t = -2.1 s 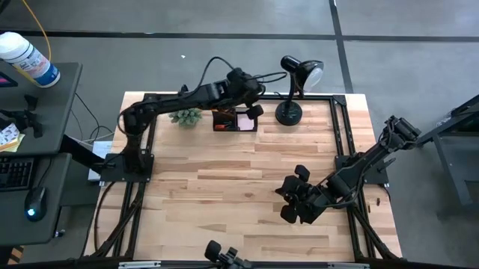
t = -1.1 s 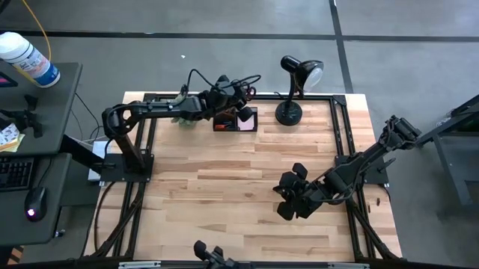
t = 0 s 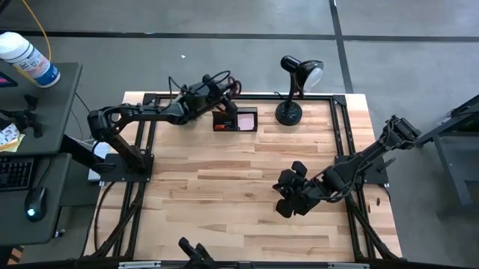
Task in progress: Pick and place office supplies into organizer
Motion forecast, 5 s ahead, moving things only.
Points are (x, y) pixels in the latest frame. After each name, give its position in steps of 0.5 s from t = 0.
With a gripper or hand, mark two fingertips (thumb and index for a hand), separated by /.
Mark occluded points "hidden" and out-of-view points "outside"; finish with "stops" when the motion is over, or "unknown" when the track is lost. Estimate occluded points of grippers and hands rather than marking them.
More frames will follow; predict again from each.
red-handled scissors: (233, 93) (229, 97) (228, 100) (228, 103) stops
robot's left gripper: (235, 84)/(237, 87) (230, 91)/(232, 94) (230, 94)/(232, 96) (230, 96)/(232, 98) (228, 96)/(233, 101) (227, 95)/(233, 101) (225, 97)/(230, 103) (220, 100)/(224, 106) (214, 115)/(215, 122) (206, 131)/(206, 135) (192, 134)/(192, 134)

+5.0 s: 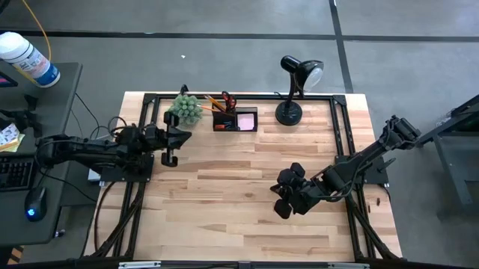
robot's left gripper: (192, 134)/(192, 134) (179, 135)/(179, 135) (172, 139)/(172, 140) (172, 141)/(172, 141) (177, 142)/(177, 143) stops
robot's right gripper: (270, 189)/(271, 189) (270, 190)/(270, 190) (278, 181)/(278, 180) (280, 179)/(280, 179) (275, 177)/(275, 177) (279, 163)/(279, 163) (292, 156)/(292, 155) (296, 151)/(296, 151) (301, 148)/(301, 148) (303, 157)/(303, 157) (307, 163)/(307, 163)

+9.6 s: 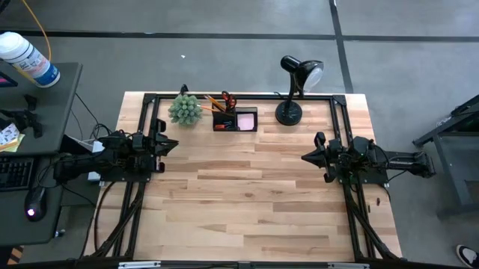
human hand: outside outside outside outside (0, 238)/(5, 229) (19, 215)/(33, 200) (10, 208)/(25, 202) outside outside outside outside

